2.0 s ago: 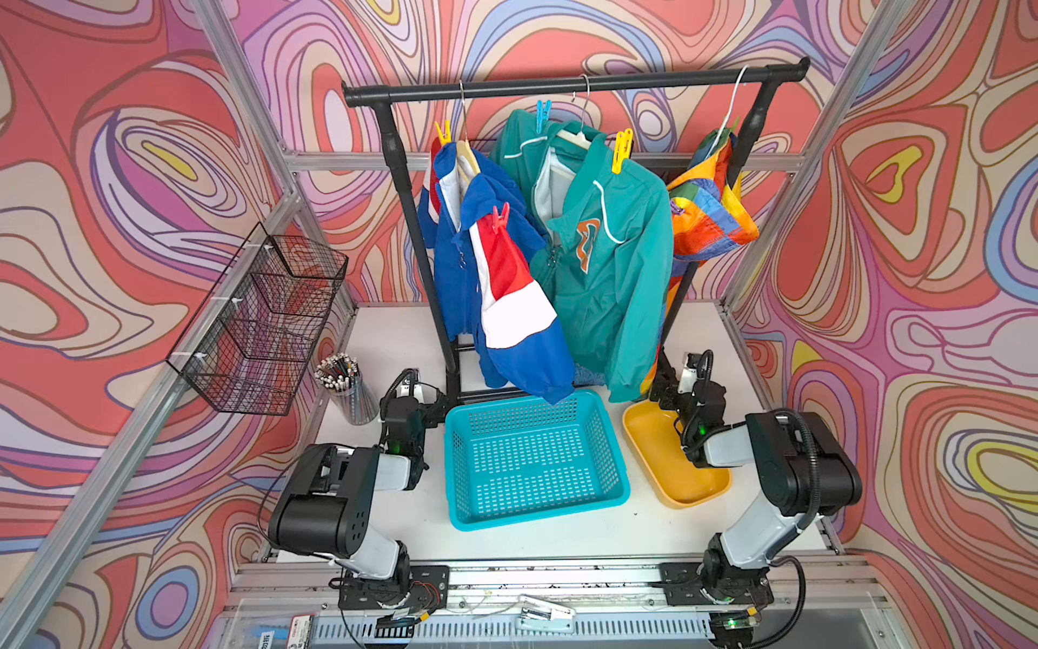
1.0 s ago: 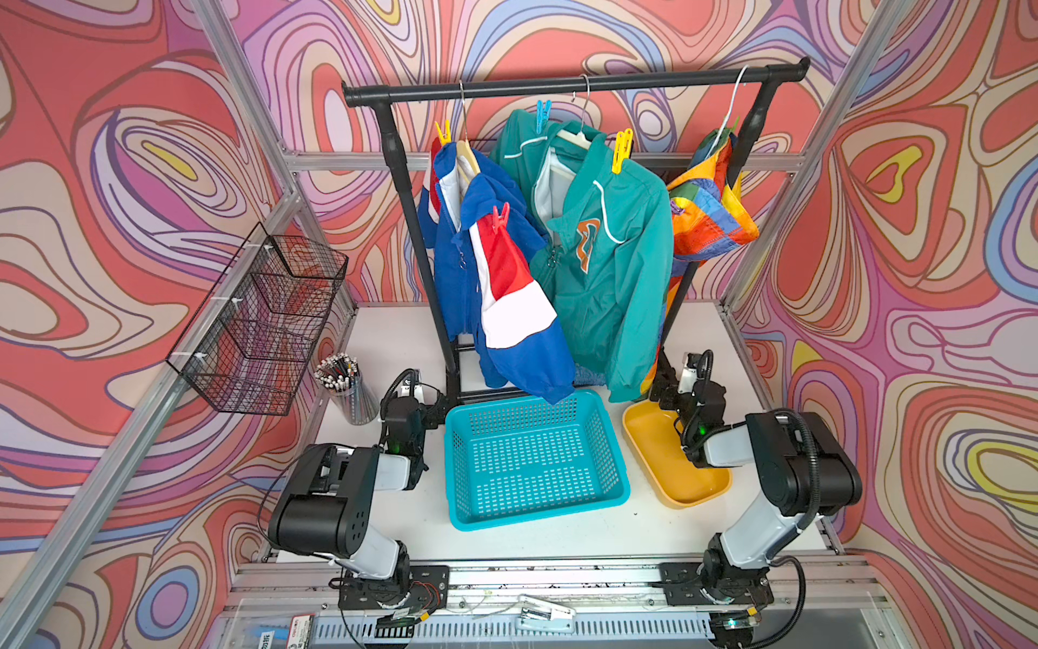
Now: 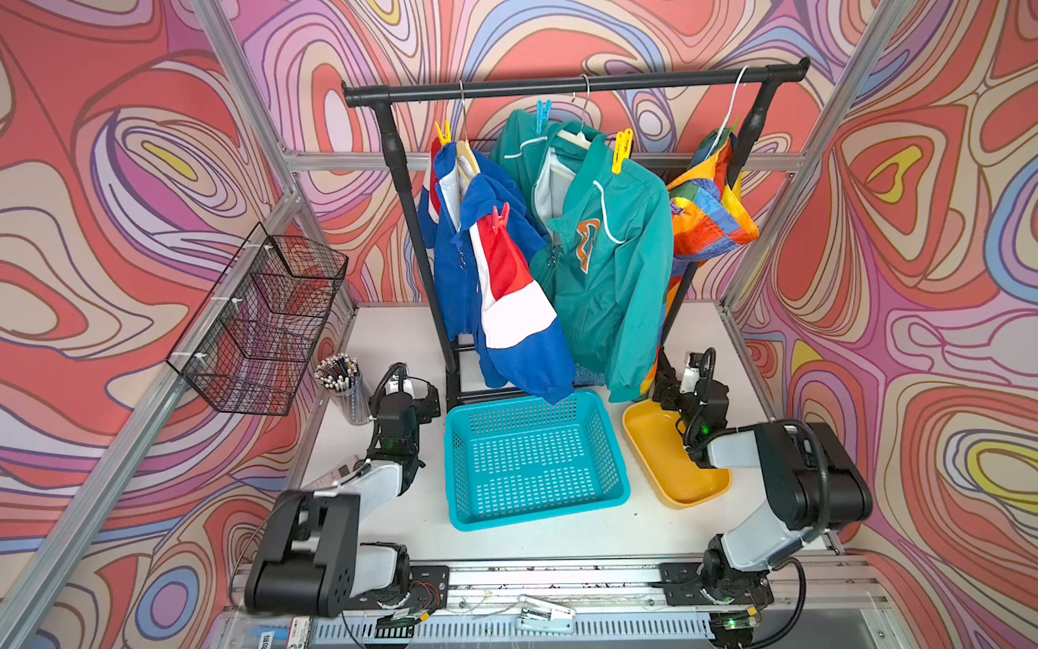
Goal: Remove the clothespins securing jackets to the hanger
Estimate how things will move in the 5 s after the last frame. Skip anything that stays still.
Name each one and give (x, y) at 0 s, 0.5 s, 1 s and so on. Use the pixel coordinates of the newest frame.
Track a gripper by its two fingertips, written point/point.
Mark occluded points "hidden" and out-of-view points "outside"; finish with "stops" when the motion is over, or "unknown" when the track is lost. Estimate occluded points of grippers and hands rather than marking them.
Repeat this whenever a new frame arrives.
rainbow jacket: (689, 251) (689, 251) (684, 253) (677, 258) (670, 267) (665, 273) (664, 273) (666, 275) (668, 274) (673, 268) (670, 251)
white wire hanger: (722, 138) (722, 138) (722, 138) (722, 138) (722, 138) (721, 138) (720, 140) (720, 141) (720, 141) (720, 140) (706, 123)
green clothespin: hidden hidden hidden hidden hidden hidden hidden hidden hidden (701, 110) (667, 94)
teal jacket: (594, 251) (594, 251) (568, 254) (538, 267) (554, 263) (560, 260) (563, 260) stops
robot's left gripper: (386, 389)/(428, 384) (376, 363)/(419, 351) (401, 371)/(443, 363) (407, 375)/(448, 367) (433, 372)/(472, 367) (446, 372)/(485, 370) (447, 374)/(486, 372) (448, 377)/(488, 375) (451, 379)/(490, 377) (450, 377)/(489, 376) (450, 372)/(489, 369)
robot's right gripper: (656, 374)/(690, 377) (679, 322)/(699, 331) (603, 272)/(627, 272) (542, 257)/(576, 249) (588, 228)/(634, 222) (642, 219)/(690, 216) (673, 211)/(713, 213) (670, 222)/(707, 226) (672, 216)/(704, 220) (697, 225)/(698, 225) (701, 211)/(701, 211)

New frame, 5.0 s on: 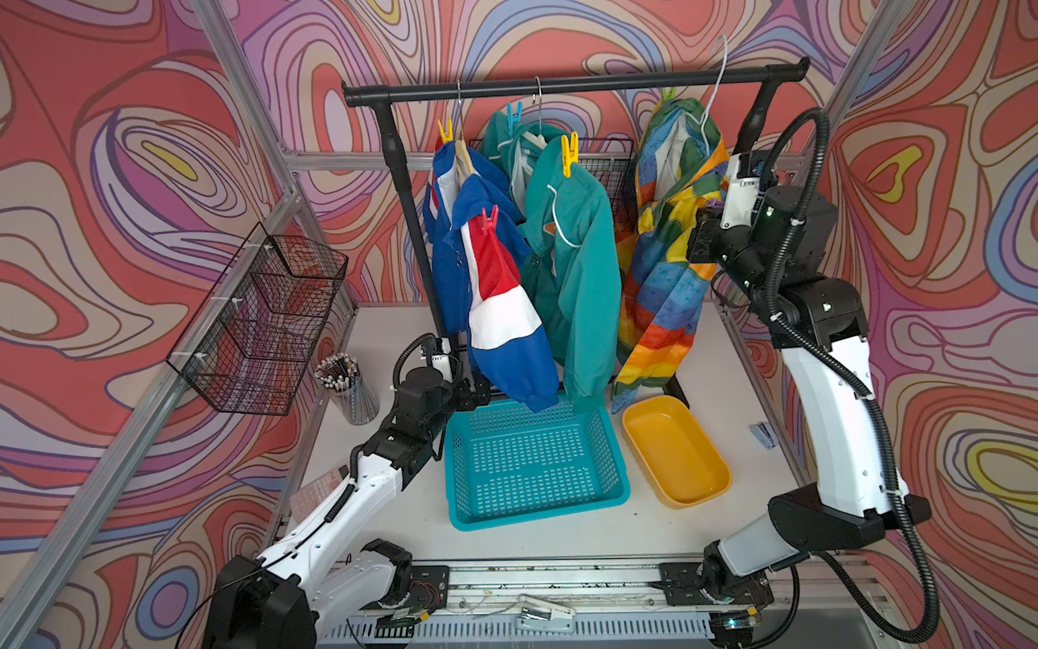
rainbow jacket: (670, 251) (683, 265) (697, 300) (714, 312) (756, 321) (770, 350) (750, 325) (729, 299) (704, 303) (675, 330) (652, 335)
white wire hanger: (706, 123) (719, 140) (738, 174) (775, 183) (900, 211) (957, 292) (929, 257) (901, 222) (859, 195) (787, 197) (709, 225)
green clothespin: (667, 94) (674, 105) (683, 136) (688, 125) (728, 96) (733, 84) (711, 68) (689, 51) (675, 61) (657, 117) (611, 171)
purple clothespin: hidden (748, 240) (766, 274) (811, 310) (913, 401) (986, 509) (942, 466) (899, 422) (854, 378) (804, 341) (751, 332)
teal jacket: (569, 260) (570, 258) (573, 258) (574, 256) (563, 260) (568, 251) (557, 248) (546, 245) (539, 243) (541, 242) (550, 239)
blue, red and white jacket: (488, 277) (489, 277) (491, 276) (490, 276) (491, 276) (491, 269) (487, 266) (483, 262) (478, 260) stops
robot's left gripper: (450, 372)/(489, 369) (441, 357)/(481, 356) (457, 358)/(497, 366) (477, 374)/(517, 389) (506, 365)/(547, 381) (520, 346)/(562, 361) (460, 372)/(506, 385) (427, 396)/(475, 407) (459, 389)/(504, 405) (467, 386)/(511, 402) (473, 385)/(517, 399)
robot's right gripper: (701, 211)/(701, 211) (717, 223)/(717, 223) (735, 276)/(735, 276) (766, 304)/(766, 304) (831, 368)/(831, 368) (861, 445)/(861, 445) (789, 389)/(789, 389) (791, 322)/(791, 322) (779, 348)/(779, 348) (753, 331)/(753, 331) (705, 329)/(705, 329)

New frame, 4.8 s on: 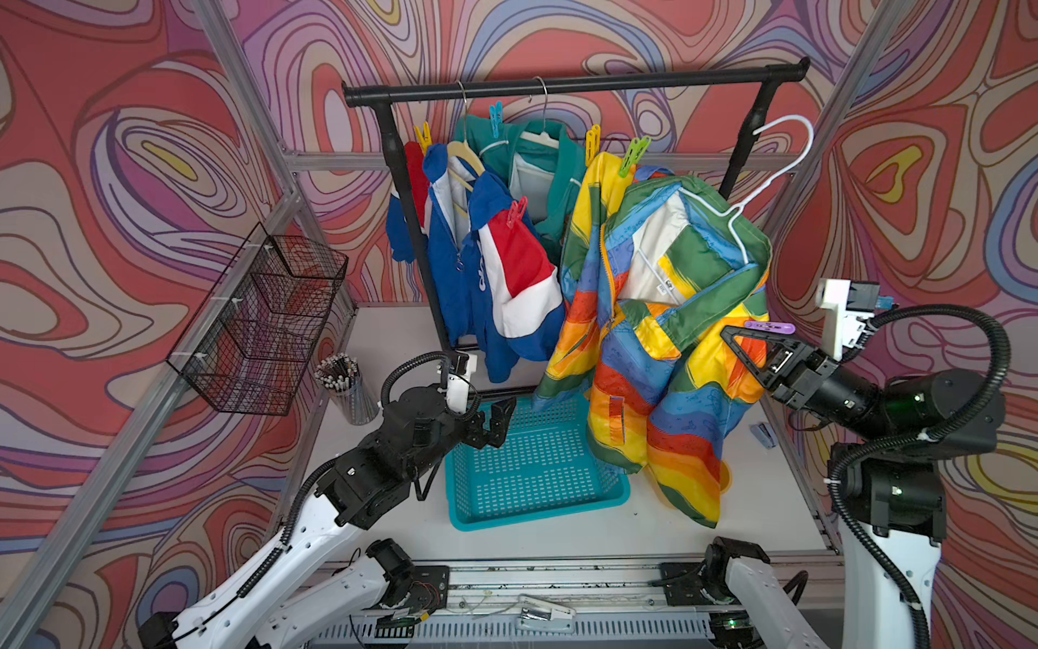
rainbow jacket: (662, 328) (637, 346) (568, 393) (520, 405) (517, 400) (518, 396) (516, 393) (514, 389) (511, 388) (518, 390) (529, 393)
white wire hanger: (735, 213) (670, 243) (532, 300) (449, 322) (454, 297) (463, 289) (467, 286) (472, 284) (475, 287) (498, 302) (522, 316)
green clothespin: (633, 156) (577, 195) (464, 277) (397, 300) (393, 298) (398, 293) (402, 289) (407, 284) (414, 282) (433, 293) (453, 302)
purple clothespin: (770, 328) (722, 337) (603, 367) (526, 368) (533, 341) (542, 334) (547, 333) (551, 333) (558, 337) (577, 353) (599, 369)
blue, red and white jacket: (477, 258) (472, 256) (445, 259) (420, 266) (413, 270) (413, 271) (414, 272) (415, 273) (422, 276) (426, 277) (432, 277)
robot's left gripper: (471, 385)/(515, 400) (479, 383)/(523, 397) (462, 378)/(507, 388) (441, 398)/(485, 402) (506, 453)/(547, 483) (556, 474)/(597, 510) (582, 459)/(587, 462) (562, 432)/(563, 433) (549, 420)/(550, 420) (557, 433)/(558, 434) (531, 433)/(571, 454)
robot's right gripper: (722, 326)/(722, 326) (680, 344)/(680, 344) (560, 392)/(560, 392) (498, 392)/(498, 392) (516, 360)/(516, 360) (525, 356)/(525, 356) (529, 356)/(529, 356) (532, 352)/(532, 352) (540, 356)/(540, 356) (547, 369)/(547, 369) (579, 381)/(579, 381)

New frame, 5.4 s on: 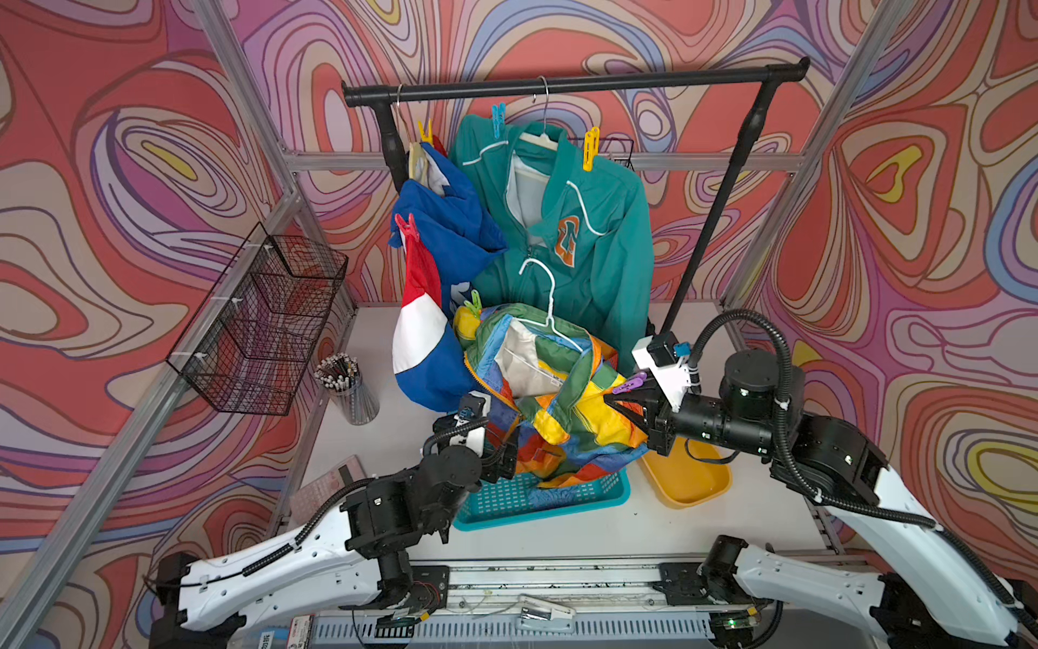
rainbow jacket: (551, 394) (565, 396) (568, 393) (581, 395) (592, 400) (596, 401) (602, 399) (596, 397) (590, 403) (569, 428) (557, 442)
white wire hanger: (548, 326) (567, 323) (571, 316) (590, 317) (607, 323) (614, 324) (624, 320) (617, 314) (608, 318) (564, 342) (542, 357)
green clothespin: (474, 302) (494, 297) (500, 292) (515, 288) (528, 291) (529, 292) (529, 284) (503, 288) (486, 304) (463, 343) hidden
purple clothespin: (626, 386) (640, 386) (639, 378) (662, 385) (684, 397) (693, 401) (705, 401) (706, 392) (704, 390) (653, 398) (622, 403)
robot's left gripper: (470, 410)/(518, 426) (474, 385)/(518, 401) (483, 409)/(521, 434) (475, 371)/(519, 390) (476, 324)/(519, 341) (508, 332)/(538, 354) (526, 349)/(527, 350) (516, 361)/(517, 362) (540, 371)/(541, 372) (504, 407)/(505, 407) (480, 425)/(510, 437)
robot's right gripper: (605, 397)/(605, 397) (620, 404)/(620, 404) (608, 383)/(608, 383) (640, 392)/(640, 392) (658, 407)/(658, 407) (658, 410)/(658, 410) (669, 411)/(669, 411) (660, 399)/(660, 399) (683, 390)/(683, 390) (610, 402)/(610, 402) (601, 414)/(601, 414)

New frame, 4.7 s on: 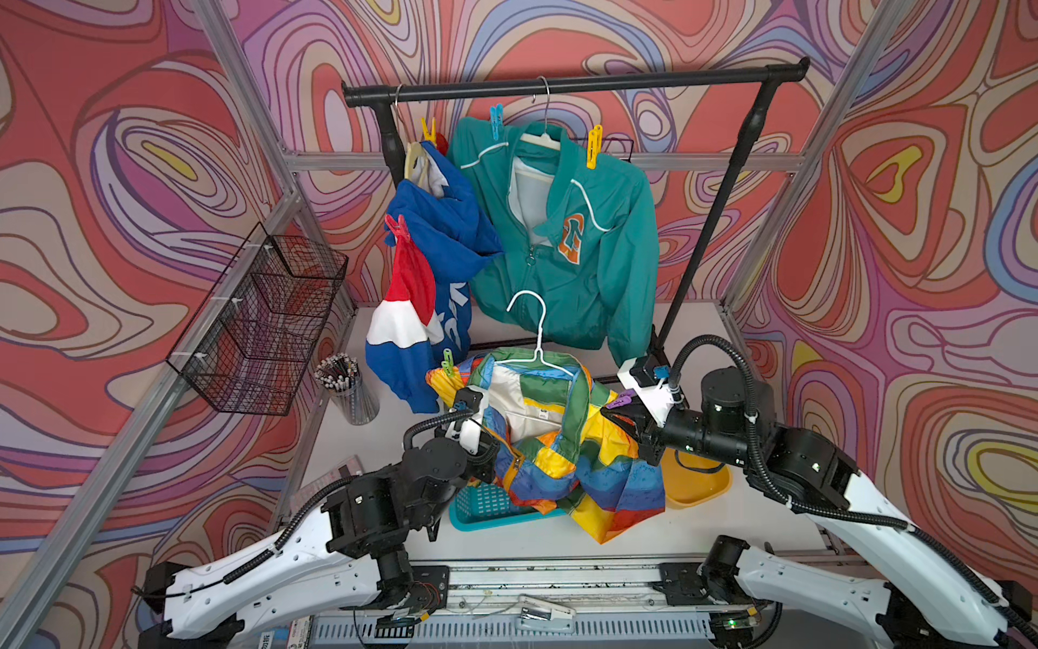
white wire hanger: (535, 355) (547, 358) (559, 361) (571, 363) (576, 359) (581, 355) (576, 351) (564, 348) (557, 346) stops
purple clothespin: (620, 401) (624, 405) (628, 409) (633, 414) (636, 410) (640, 406) (636, 402) hidden hidden hidden hidden
blue, red and white jacket: (428, 277) (436, 274) (443, 271) (451, 268) (449, 268) (446, 268) (445, 269) (445, 269) (442, 269) stops
robot's left gripper: (498, 418)/(499, 418) (472, 421)/(508, 436) (468, 371)/(516, 391) (493, 338)/(540, 355) (501, 335)/(535, 336) (498, 327)/(527, 321) (492, 334)/(519, 324) (498, 339)/(522, 328) (491, 338)/(513, 326) stops
robot's right gripper: (602, 409)/(602, 409) (598, 411)/(598, 411) (598, 418)/(598, 418) (622, 414)/(622, 414) (629, 411)/(629, 411) (631, 410)/(631, 410) (628, 403)/(628, 403) (616, 398)/(616, 398) stops

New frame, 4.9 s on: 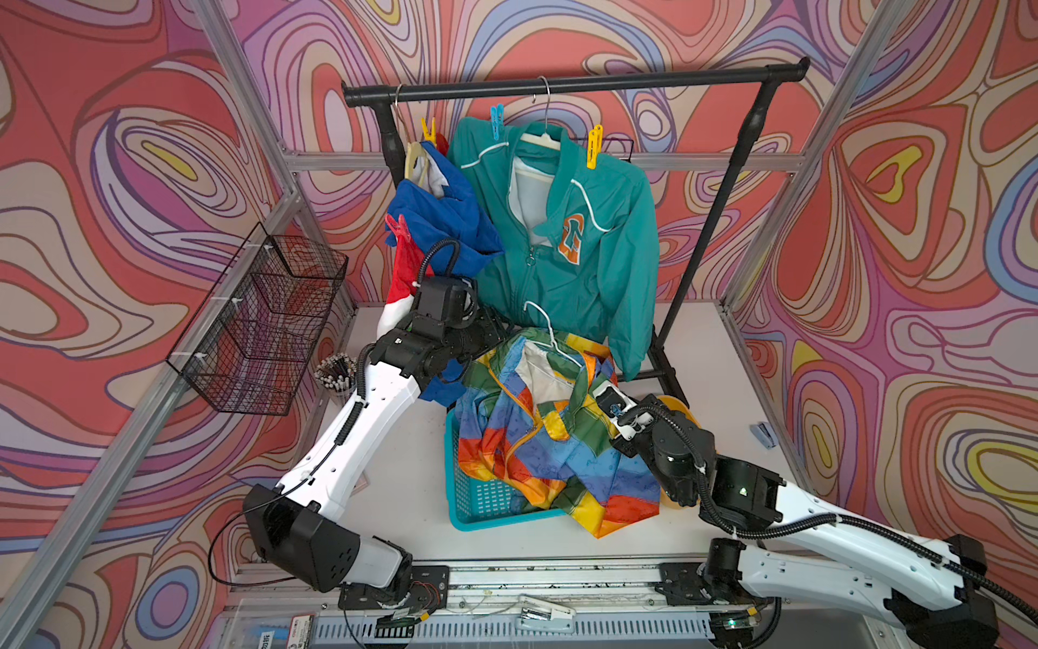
rainbow jacket: (555, 435) (547, 433) (542, 432) (538, 432) stops
white wire hanger: (551, 347) (543, 352) (537, 359) (530, 365) stops
purple clothespin: hidden (602, 394) (597, 406) (593, 418) stops
blue, red and white jacket: (439, 269) (423, 268) (422, 268) (420, 269) (418, 269) (416, 268) (414, 268) stops
robot's left gripper: (495, 335)/(512, 324) (474, 337)/(493, 322) (481, 343)/(499, 328) (477, 347)/(494, 332) (476, 349)/(490, 336) (475, 362)/(490, 347) (470, 370)/(486, 353) (479, 362)/(490, 347) stops
robot's right gripper: (614, 391)/(614, 391) (609, 392)/(609, 392) (599, 394)/(599, 394) (601, 400)/(601, 400) stops

